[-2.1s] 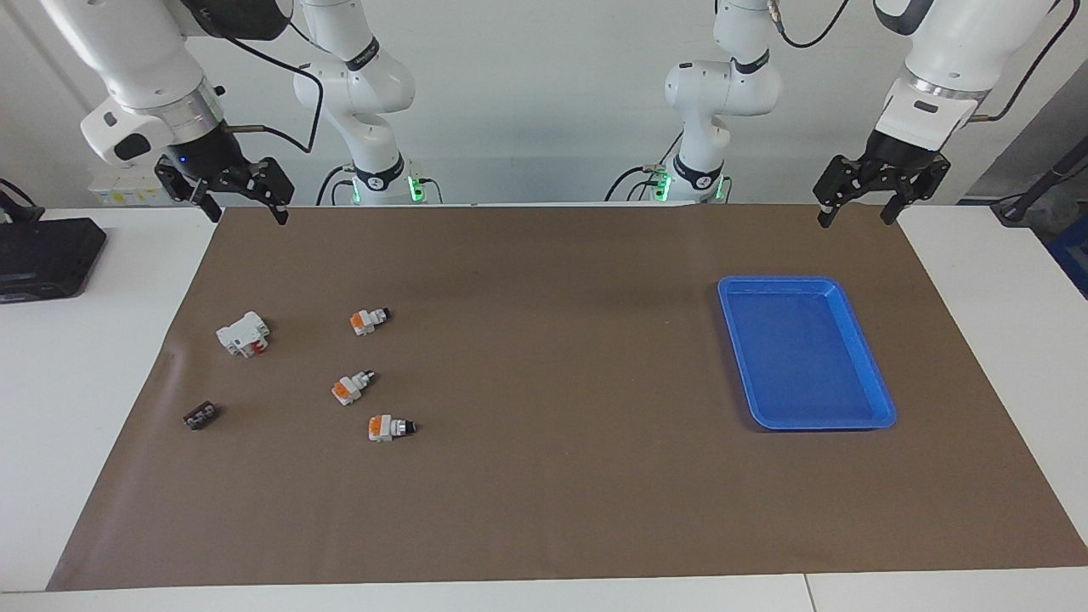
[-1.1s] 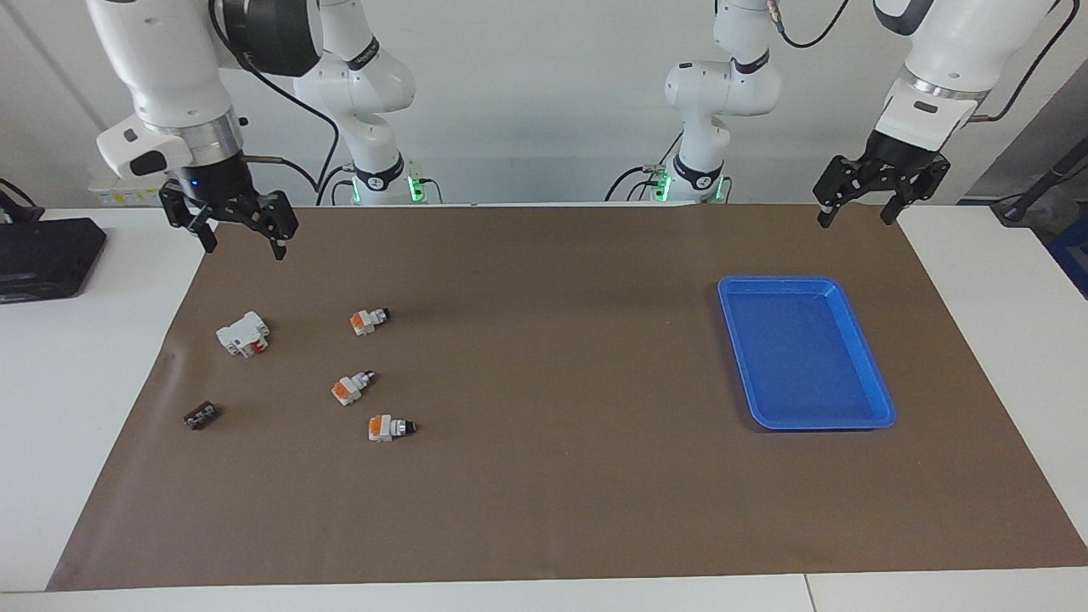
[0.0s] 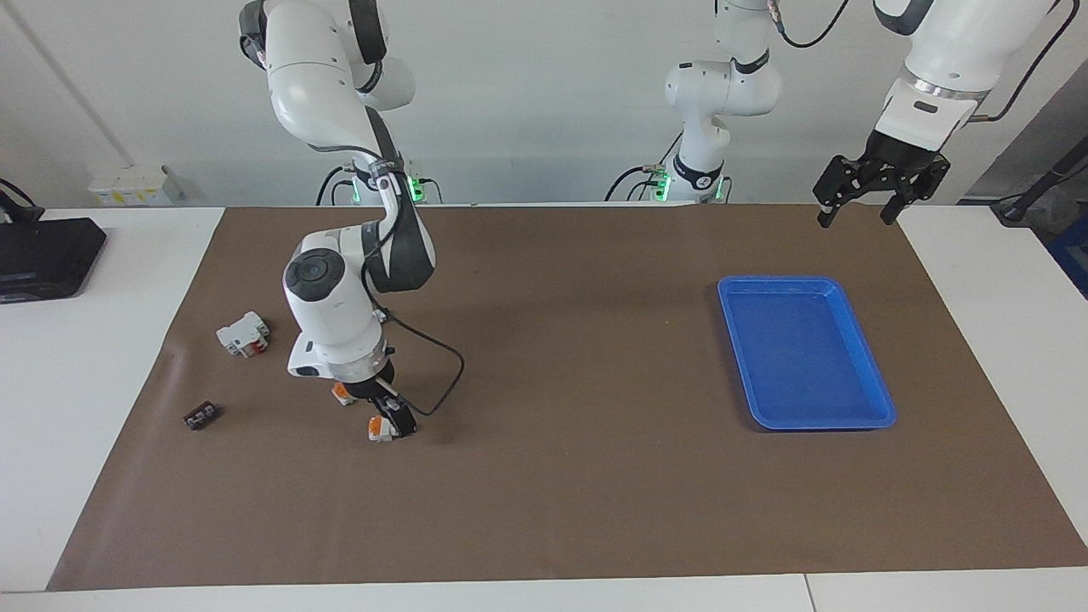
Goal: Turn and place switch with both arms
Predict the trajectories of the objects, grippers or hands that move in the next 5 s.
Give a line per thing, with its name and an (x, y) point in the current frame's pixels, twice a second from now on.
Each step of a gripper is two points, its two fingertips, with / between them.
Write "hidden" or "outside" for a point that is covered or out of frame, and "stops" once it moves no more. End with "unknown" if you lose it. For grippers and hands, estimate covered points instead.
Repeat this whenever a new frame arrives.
white and orange switch with black knob: (391, 428) (391, 428) (391, 428) (391, 428) (395, 422) (457, 381) (569, 302) (635, 260) (661, 254) (670, 252) (670, 251)
robot's left gripper: (827, 222)/(886, 218) (827, 222)/(886, 218) (827, 222)/(886, 218) (827, 222)/(886, 218) (827, 222)/(886, 218) (827, 222)/(886, 218) (827, 222)/(886, 218) (827, 222)/(886, 218) (827, 222)/(886, 218) (825, 224)/(885, 221) (790, 226)/(839, 228)
robot's right gripper: (375, 401)/(405, 432) (363, 404)/(386, 439) (374, 403)/(394, 439) (374, 408)/(393, 442) (378, 417)/(388, 438) (452, 380)/(457, 402) (574, 286)/(583, 308) (635, 259)/(644, 281) (661, 250)/(669, 271) stops

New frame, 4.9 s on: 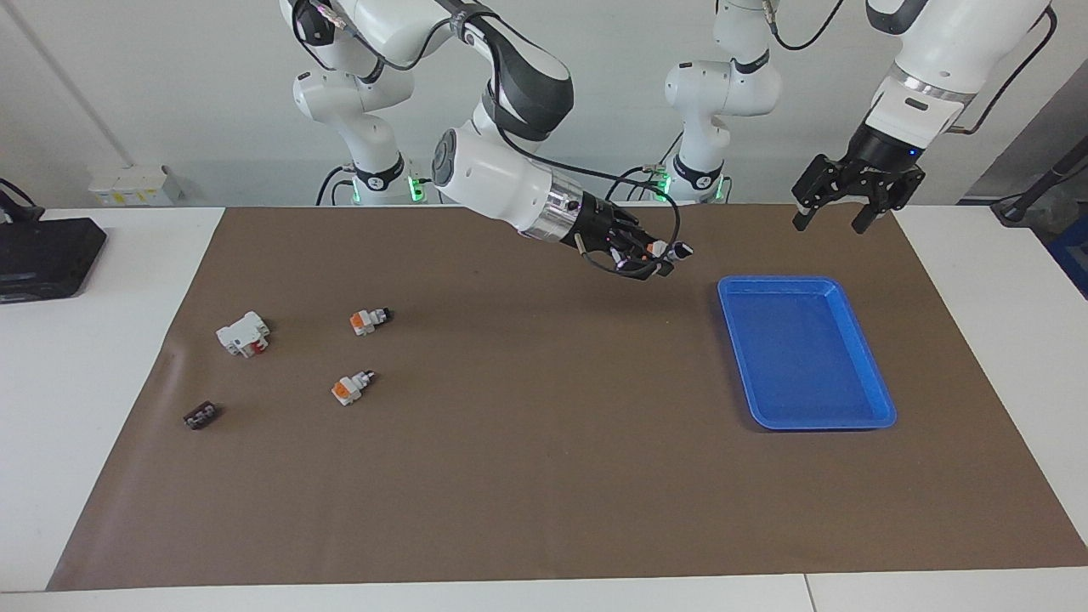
white and orange switch with black knob: (670, 252) (670, 248) (670, 248) (670, 241) (672, 230) stops
robot's left gripper: (798, 225)/(851, 228) (754, 228)/(783, 225) (738, 246)/(753, 232) (709, 243)/(719, 224) (694, 243)/(708, 220) (743, 243)/(749, 218) (701, 227)/(706, 205) (705, 220)/(710, 198) (692, 221)/(699, 199) (690, 229)/(696, 208) (691, 230)/(695, 217)
robot's right gripper: (661, 248)/(670, 269) (662, 248)/(670, 269) (662, 248)/(670, 269) (662, 245)/(671, 266) (666, 226)/(674, 247) stops

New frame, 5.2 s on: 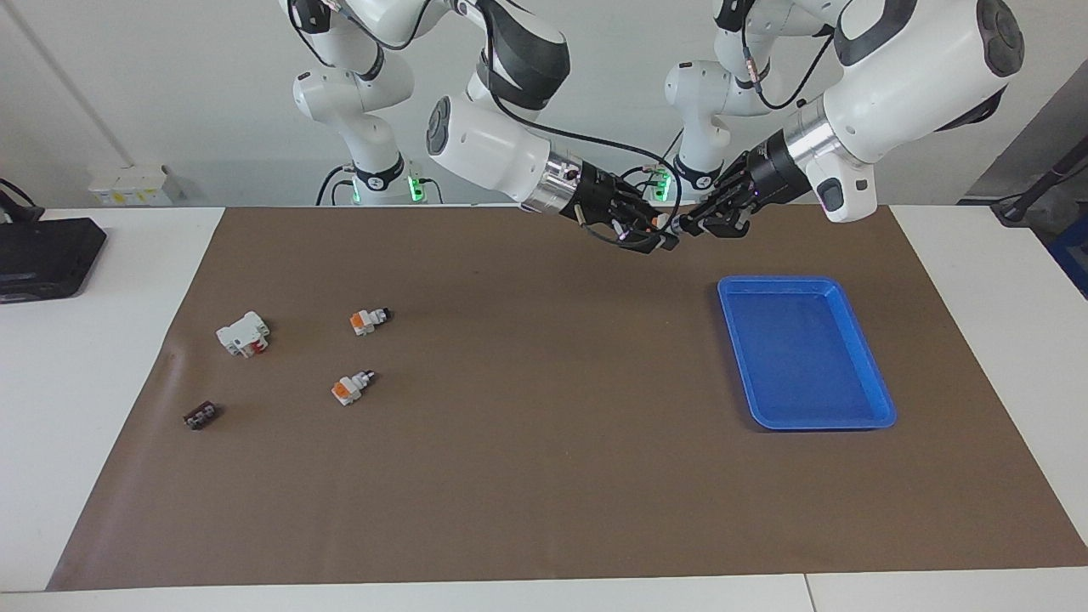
white and orange switch with black knob: (673, 223) (672, 223) (672, 223) (670, 224) (669, 228) (668, 232) (674, 240) (696, 266) (718, 285) (771, 300) (814, 309)
robot's left gripper: (692, 228)/(694, 222) (691, 228)/(692, 223) (690, 227)/(691, 221) (690, 227)/(688, 220) (688, 227)/(683, 221) (689, 232)/(684, 227) (692, 232)/(686, 227) (719, 258)/(714, 254) (739, 279)/(733, 275) (784, 290)/(780, 286) (848, 300)/(844, 296)
robot's right gripper: (666, 223)/(674, 244) (665, 224)/(673, 245) (664, 224)/(672, 244) (662, 225)/(671, 246) (661, 228)/(669, 249) (662, 231)/(670, 253) (663, 231)/(671, 252) (658, 200)/(673, 236) (589, 204)/(612, 232) (437, 248)/(471, 272) (338, 270)/(389, 281)

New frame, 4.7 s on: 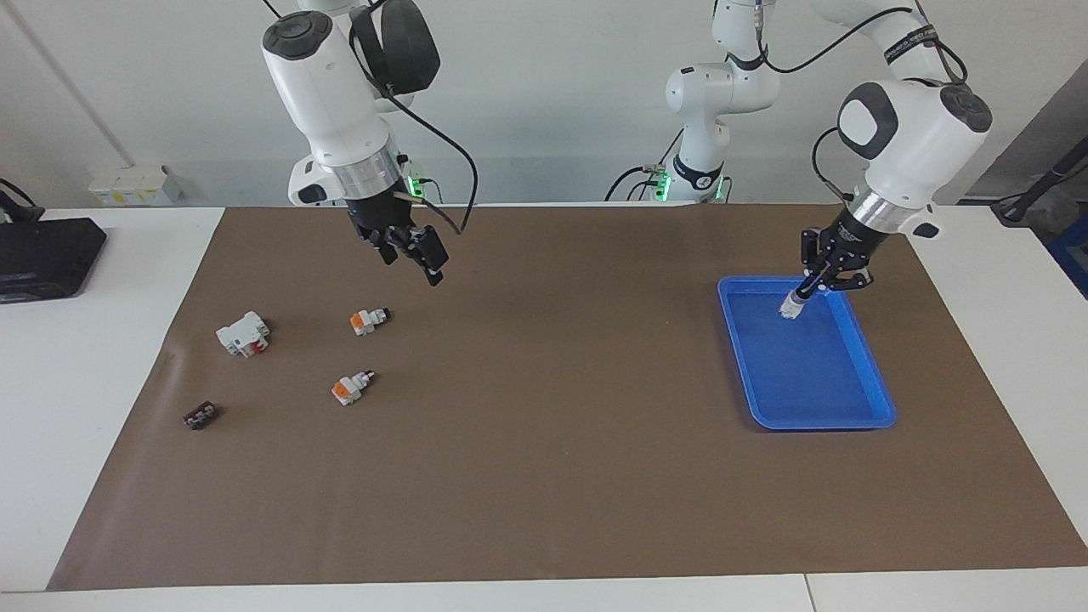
white and orange switch with black knob: (794, 304) (825, 311) (838, 319) stops
robot's left gripper: (808, 292)/(804, 288) (857, 301)/(853, 297) (856, 306)/(852, 302) (855, 320)/(838, 300) (791, 326)/(788, 304) (768, 303)/(788, 290) (838, 291)/(867, 288) (871, 224)/(905, 227) (850, 222)/(914, 224) (836, 236)/(897, 239) (834, 237)/(895, 239)
robot's right gripper: (396, 261)/(438, 281) (307, 261)/(361, 270) (272, 221)/(330, 229) (253, 219)/(311, 228) (236, 222)/(294, 230) stops

